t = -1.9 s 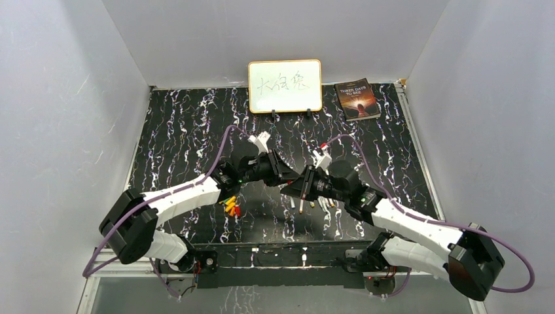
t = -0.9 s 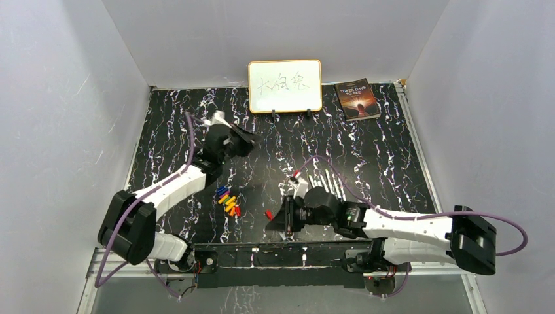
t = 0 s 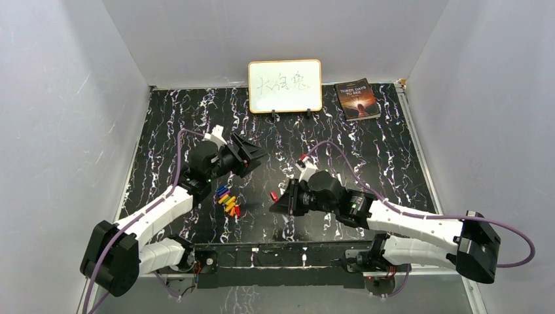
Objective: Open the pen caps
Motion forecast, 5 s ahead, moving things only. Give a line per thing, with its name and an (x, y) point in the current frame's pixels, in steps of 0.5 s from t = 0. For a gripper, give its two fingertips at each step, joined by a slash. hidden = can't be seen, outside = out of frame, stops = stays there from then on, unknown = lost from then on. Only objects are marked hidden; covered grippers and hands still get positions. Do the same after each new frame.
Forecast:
red pen cap: (274, 197) (270, 183) (271, 175) (273, 173) hidden hidden hidden hidden (279, 173) (272, 145) (264, 134)
white pen body: (283, 211) (278, 198) (278, 189) (279, 185) (279, 184) (280, 184) (281, 185) (282, 186) (283, 190) (280, 221) (280, 239)
robot's left gripper: (260, 161)/(267, 150) (268, 165)/(273, 155) (274, 169)/(278, 162) (278, 167)/(280, 164) (280, 167)/(281, 166) (282, 168)/(284, 167) (285, 170)/(286, 169) (287, 169)/(288, 168) (283, 167)/(284, 166) (270, 114)/(271, 113) (262, 134)/(263, 133)
robot's right gripper: (271, 208)/(272, 208) (265, 193)/(267, 193) (266, 181)/(268, 182) (268, 179)/(270, 180) (265, 181)/(274, 183) (272, 180)/(277, 181) (275, 181)/(276, 181) (276, 182)/(278, 183) (273, 181)/(275, 181) (266, 239)/(267, 238) (276, 222)/(278, 222)

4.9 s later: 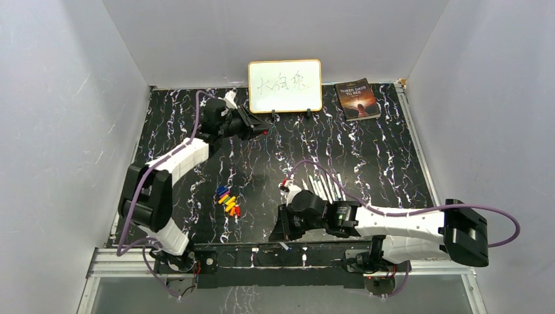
red pen cap: (265, 132) (259, 145) (254, 159) (251, 169) (251, 170) (248, 176) (244, 190) (243, 203) stops
white pen body: (279, 241) (287, 226) (294, 210) (299, 199) stops
robot's left gripper: (268, 127)/(269, 126) (258, 148)/(259, 147) (255, 162)/(256, 161) (255, 164)/(256, 163) (255, 165)/(257, 164) (253, 172)/(254, 171) (245, 194)/(247, 193) (244, 201)/(246, 200) (241, 203)/(245, 202) (238, 203)/(246, 201) (228, 186)/(253, 181)
robot's right gripper: (270, 238)/(272, 237) (286, 205)/(288, 205) (303, 190)/(305, 190) (297, 190)/(300, 190) (295, 190)/(300, 190) (293, 188)/(301, 187) (290, 183)/(301, 182) (296, 189)/(307, 189) (296, 192)/(308, 191) (297, 192)/(309, 191) (299, 189)/(322, 189)

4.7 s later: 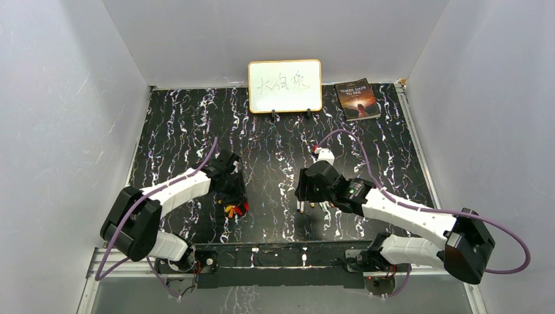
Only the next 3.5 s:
robot's left gripper: (237, 203)/(246, 201) (228, 185)/(252, 180) (217, 179)/(243, 174) (203, 168)/(229, 167) (187, 168)/(212, 168) (181, 163)/(204, 160) (183, 159)/(205, 158) (185, 159)/(207, 158)
robot's right gripper: (297, 192)/(310, 191) (300, 188)/(322, 188) (309, 178)/(336, 179) (349, 149)/(376, 155) (366, 149)/(390, 160) (367, 148)/(390, 159) (357, 150)/(382, 157) (354, 151)/(379, 156)

